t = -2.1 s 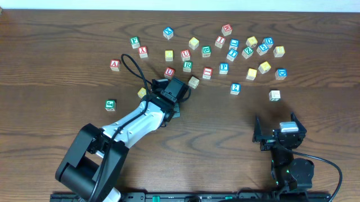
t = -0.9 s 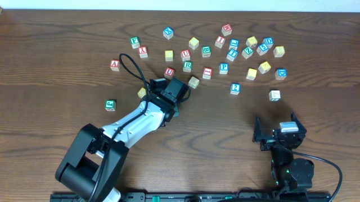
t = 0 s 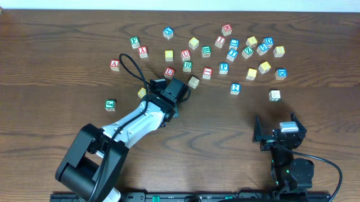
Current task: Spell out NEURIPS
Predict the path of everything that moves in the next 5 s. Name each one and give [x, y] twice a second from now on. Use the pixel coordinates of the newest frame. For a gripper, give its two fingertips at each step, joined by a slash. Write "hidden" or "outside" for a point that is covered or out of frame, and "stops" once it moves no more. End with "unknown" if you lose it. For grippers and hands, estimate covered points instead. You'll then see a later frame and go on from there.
robot's left gripper: [157, 108]/[164, 107] [157, 109]/[164, 108] [158, 110]/[165, 109] [159, 110]/[165, 109] [157, 110]/[166, 109] [157, 111]/[166, 110] [157, 110]/[166, 110] [158, 107]/[167, 107] [158, 95]/[168, 96] [155, 91]/[167, 93] [148, 86]/[162, 89]

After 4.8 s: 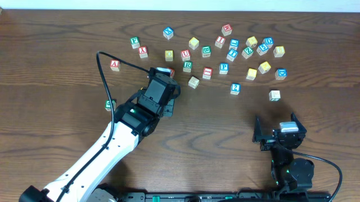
robot's left gripper: [154, 92]/[166, 95] [136, 74]/[154, 77] [153, 68]/[168, 75] [158, 67]/[173, 75] [161, 66]/[175, 73] [163, 66]/[176, 73] [164, 67]/[177, 74] [165, 69]/[177, 75] [166, 71]/[175, 75] stops

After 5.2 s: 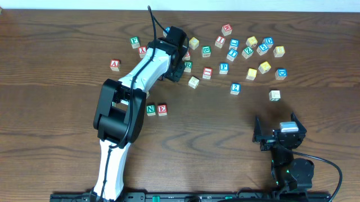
robot's left gripper: [167, 72]/[173, 75] [167, 70]/[173, 73] [162, 54]/[169, 56] [173, 74]/[181, 76] [183, 99]/[190, 101] [183, 103]/[189, 105] [181, 102]/[188, 104] [180, 102]/[187, 103] [176, 106]/[183, 106] [172, 106]/[179, 106] [171, 108]/[178, 107]

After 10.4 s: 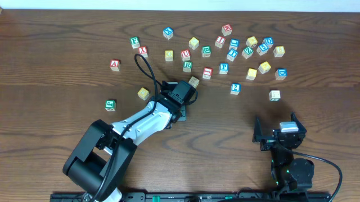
robot's left gripper: [165, 111]/[175, 111] [164, 112]/[174, 112] [165, 111]/[175, 111] [165, 110]/[175, 111] [167, 105]/[178, 106] [166, 95]/[178, 96] [164, 95]/[177, 96] [165, 93]/[177, 95] [167, 86]/[180, 88] [168, 86]/[180, 88] [167, 66]/[184, 69]

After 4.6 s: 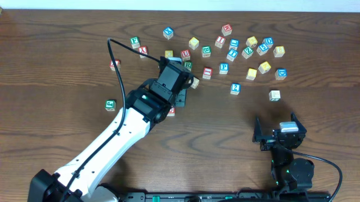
robot's left gripper: [167, 85]/[179, 86] [170, 61]/[188, 66] [173, 53]/[192, 57] [175, 53]/[195, 57] [177, 61]/[195, 65] [178, 59]/[196, 63] [178, 64]/[195, 68] [179, 62]/[196, 67] stops

